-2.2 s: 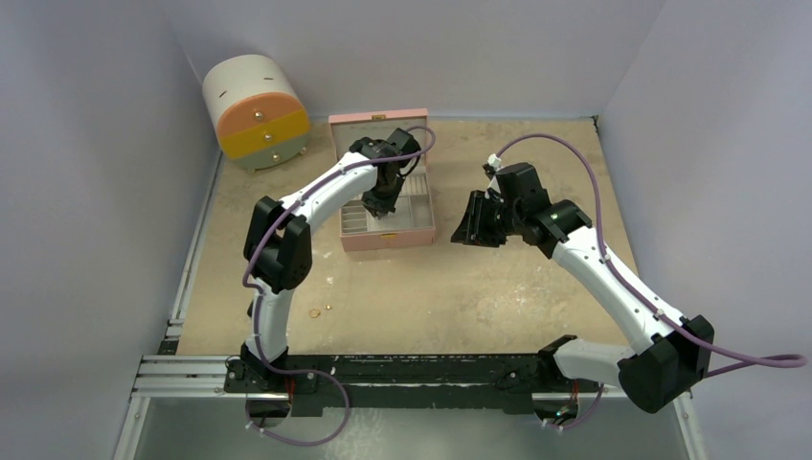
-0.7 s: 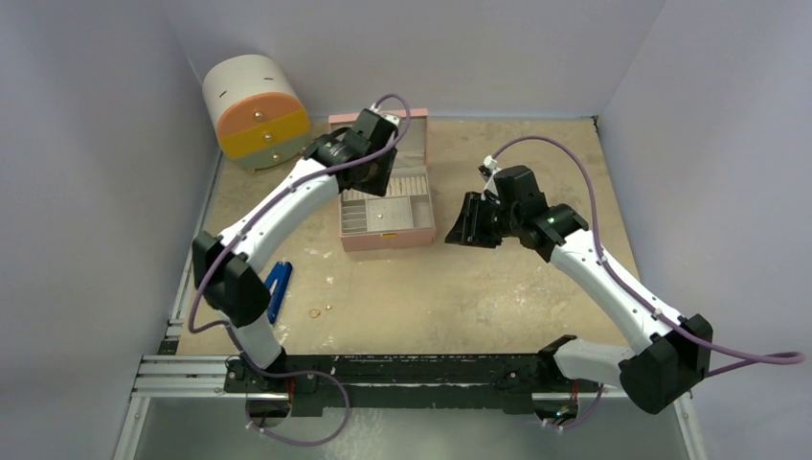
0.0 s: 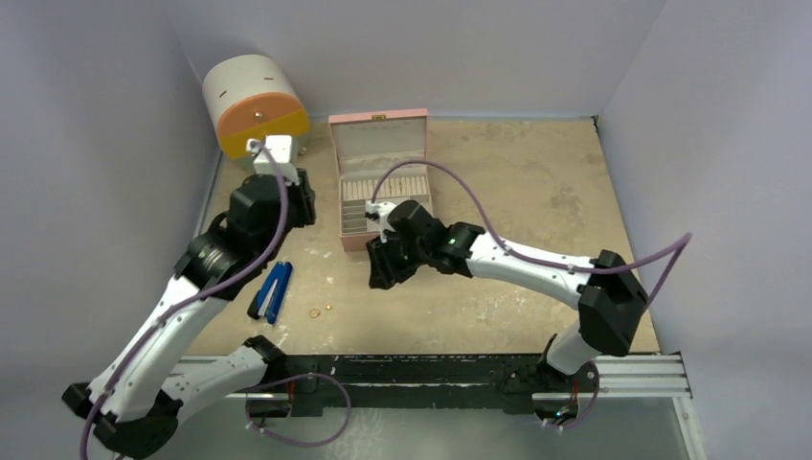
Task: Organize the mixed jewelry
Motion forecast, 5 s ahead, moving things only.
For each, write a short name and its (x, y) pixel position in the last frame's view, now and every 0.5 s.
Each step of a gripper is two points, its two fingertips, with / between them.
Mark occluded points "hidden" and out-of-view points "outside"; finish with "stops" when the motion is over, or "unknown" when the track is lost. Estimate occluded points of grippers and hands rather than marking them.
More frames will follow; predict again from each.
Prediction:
small gold earring: (329, 308) (329, 308) (329, 308) (329, 308) (329, 308) (329, 308) hidden (354, 286) (392, 250) (423, 227) (425, 216)
robot's left gripper: (299, 191)/(313, 192) (271, 212)/(285, 211) (264, 230)/(277, 228) (263, 230)/(276, 228) (264, 230)/(277, 228) (264, 230)/(278, 228) (264, 230)/(278, 228) (285, 229)/(302, 227) (331, 223)/(349, 222) (369, 205)/(380, 204) (389, 205)/(388, 205)
robot's right gripper: (371, 284)/(381, 277) (343, 301)/(345, 290) (339, 314)/(337, 303) (330, 311)/(329, 301) (328, 309)/(326, 302) (329, 308)/(328, 307) (329, 306)/(329, 306) (347, 289)/(347, 289) (395, 248)/(395, 248) (430, 226)/(430, 226) (429, 221)/(429, 221)

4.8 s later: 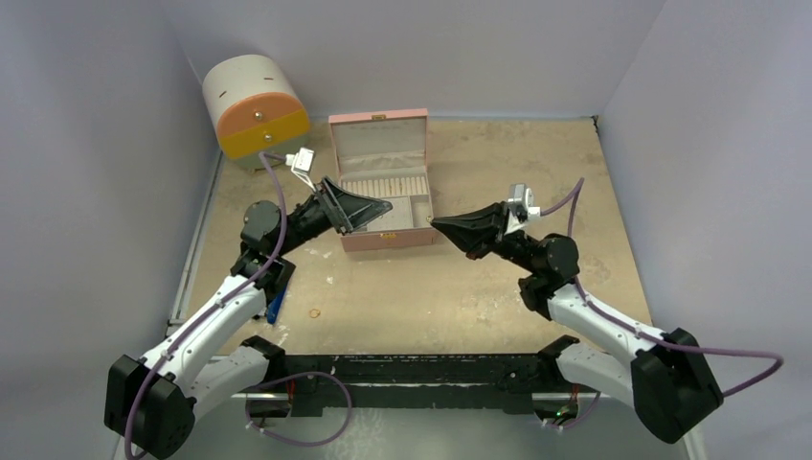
small gold earring: (430, 220) (417, 211) (404, 213) (401, 218) (397, 223) (400, 224) (401, 226) (402, 229) (406, 232) (406, 230) hidden
robot's left gripper: (387, 204)/(390, 203) (389, 213)/(385, 213) (395, 218)/(385, 216) (398, 221)/(389, 220) (400, 223)/(394, 222) (401, 225)/(397, 224) (401, 226)/(398, 226) (402, 229)/(400, 228) (403, 230)/(401, 230) (405, 225)/(405, 225) (396, 216)/(398, 217)
robot's right gripper: (432, 221)/(432, 221) (422, 212)/(422, 212) (407, 217)/(407, 217) (402, 218)/(402, 218) (401, 224)/(401, 224) (401, 225)/(401, 225) (403, 228)/(403, 228) (404, 231)/(404, 231) (411, 245)/(410, 236) (422, 245)/(424, 223) (430, 229)/(444, 212)

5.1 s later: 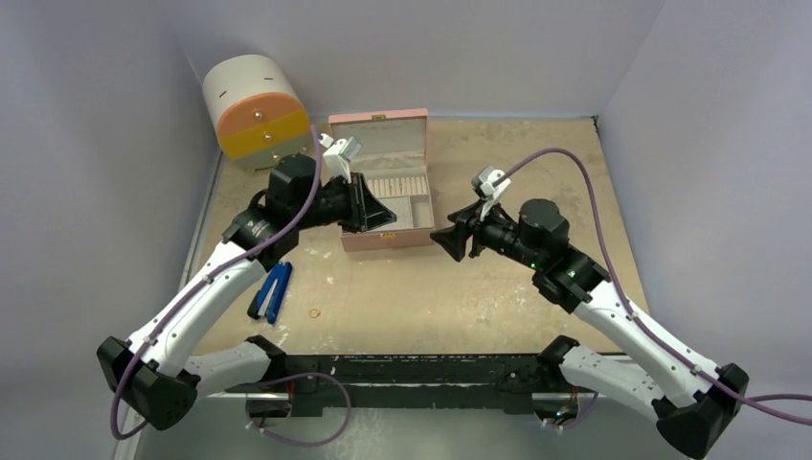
robot's left gripper: (393, 216)/(395, 216) (370, 218)/(374, 218) (368, 214)/(372, 215) (372, 215)/(375, 216) (372, 216)/(375, 216) (372, 215)/(375, 216) (373, 216)/(376, 217) (372, 216)/(377, 217) (370, 210)/(378, 212) (349, 197)/(358, 199) (292, 213)/(306, 213)
robot's right gripper: (431, 232)/(446, 217) (442, 252)/(463, 243) (442, 253)/(464, 245) (443, 253)/(465, 245) (443, 255)/(465, 247) (443, 256)/(465, 248) (443, 258)/(466, 250) (442, 258)/(467, 250) (440, 260)/(465, 251) (428, 261)/(450, 252) (369, 277)/(387, 264)

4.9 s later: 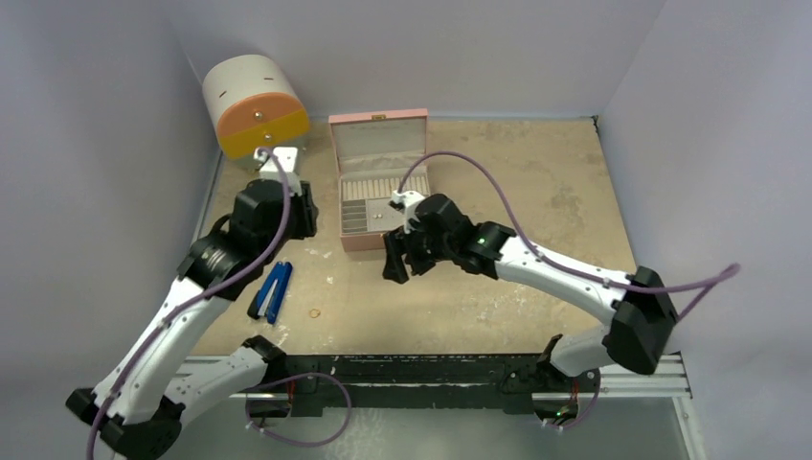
gold ring: (315, 313) (315, 313) (315, 313) hidden hidden hidden hidden hidden hidden hidden (414, 244)
robot's left gripper: (302, 208)/(316, 209) (259, 224)/(274, 222) (249, 242)/(263, 238) (247, 242)/(261, 238) (243, 243)/(257, 239) (242, 243)/(257, 239) (242, 243)/(256, 238) (249, 240)/(264, 236) (290, 235)/(305, 231) (344, 237)/(358, 233) (384, 235)/(393, 231)
robot's right gripper: (384, 275)/(403, 262) (336, 295)/(354, 281) (323, 308)/(338, 299) (320, 307)/(331, 303) (314, 312)/(323, 308) (317, 309)/(322, 307) (323, 308)/(324, 308) (355, 311)/(355, 311) (395, 288)/(395, 288) (424, 252)/(424, 252) (421, 240)/(421, 240)

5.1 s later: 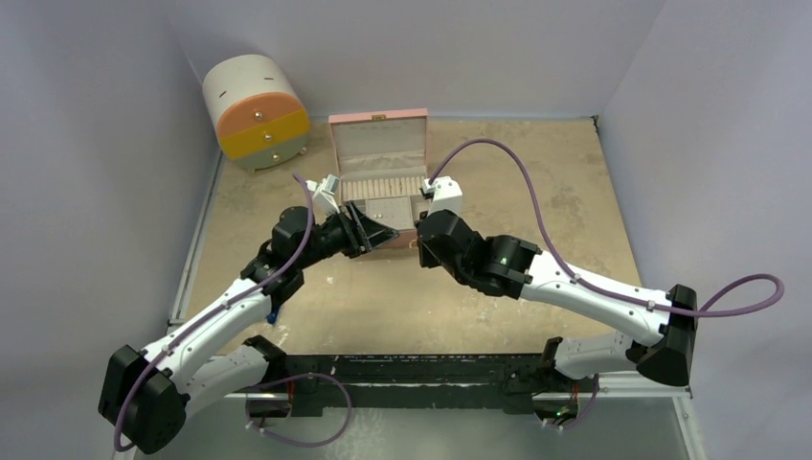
gold ring: (414, 244) (411, 239) (409, 238) (408, 237) (407, 235) (407, 232) (406, 230) stops
robot's left gripper: (389, 236)/(397, 232) (400, 236)/(405, 234) (403, 237)/(406, 236) (405, 237)/(405, 237) (401, 232)/(401, 232) stops
robot's right gripper: (420, 239)/(420, 239) (415, 235)/(415, 235) (411, 233)/(411, 233) (409, 234)/(412, 233) (421, 223)/(433, 220) (418, 228)/(426, 224) (407, 229)/(409, 226) stops

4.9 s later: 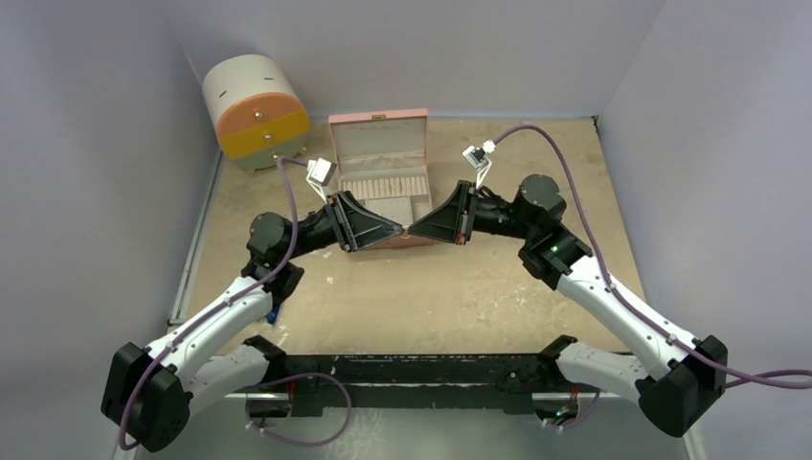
gold ring: (405, 230) (406, 202) (412, 189) hidden hidden hidden hidden hidden hidden (382, 189) (382, 189)
robot's left gripper: (402, 226)/(401, 227) (373, 211)/(385, 216) (319, 220)/(341, 223) (287, 229)/(313, 229) (276, 234)/(302, 233) (273, 235)/(299, 233) (272, 235)/(299, 233) (272, 235)/(299, 233) (273, 234)/(300, 232) (273, 235)/(301, 231) (273, 241)/(299, 231)
robot's right gripper: (409, 227)/(409, 227) (412, 196)/(412, 196) (413, 179)/(413, 179) (393, 171)/(393, 171) (387, 177)/(387, 177) (382, 184)/(382, 184) (382, 188)/(382, 188) (381, 188)/(381, 188) (379, 188)/(383, 187) (381, 172)/(387, 171) (397, 192)/(408, 190)

